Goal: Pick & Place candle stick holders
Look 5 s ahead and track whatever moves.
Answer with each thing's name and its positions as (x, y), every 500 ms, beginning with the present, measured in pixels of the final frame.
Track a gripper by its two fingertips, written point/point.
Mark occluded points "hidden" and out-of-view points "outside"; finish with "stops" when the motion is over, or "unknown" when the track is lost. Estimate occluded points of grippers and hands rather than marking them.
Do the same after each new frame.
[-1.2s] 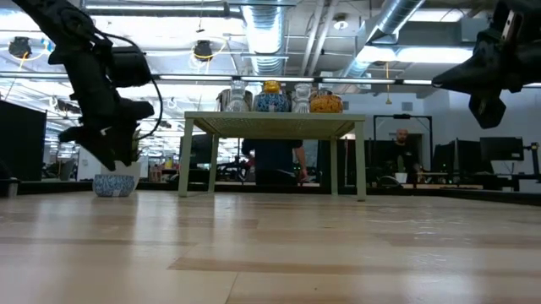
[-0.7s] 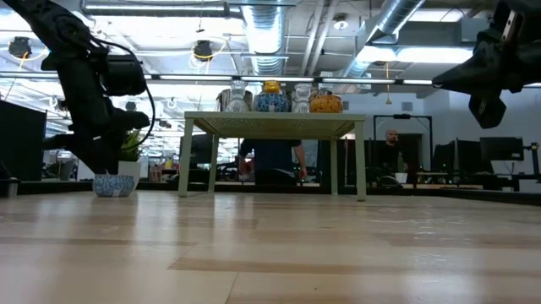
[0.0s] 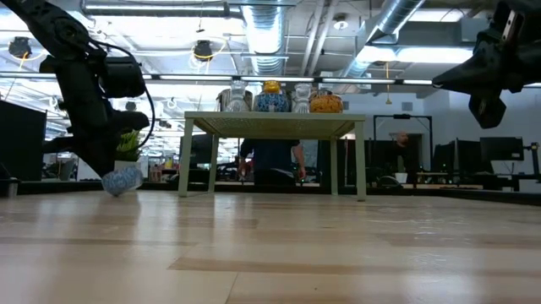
blue and white patterned candle holder: (122, 181) (129, 163) (134, 125) (158, 83) (182, 69) (210, 84) (217, 95) (218, 99) (219, 105) stops
robot's left gripper: (107, 181)/(108, 181) (113, 167)/(113, 167) (116, 130)/(116, 130) (138, 87)/(138, 87) (165, 78)/(165, 78) (195, 88)/(195, 87) (199, 103)/(199, 103) (199, 103)/(200, 103) (201, 99)/(206, 96) (191, 14)/(193, 10) outside
robot's right gripper: (431, 85)/(431, 85) (431, 85)/(431, 85) (431, 86)/(431, 86) (446, 107)/(446, 107) (448, 104)/(448, 104) (448, 103)/(448, 103) (448, 103)/(448, 103) (448, 103)/(448, 103) (447, 103)/(447, 103) (438, 106)/(438, 106) (438, 106)/(438, 106)

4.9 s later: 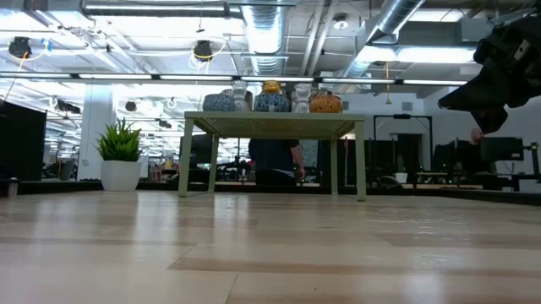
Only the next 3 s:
robot's left gripper: outside (136, 4)/outside (111, 9)/(103, 1) (118, 56)/(111, 49) (121, 75)/(115, 68) (116, 44)/(110, 37) (116, 42)/(110, 35)

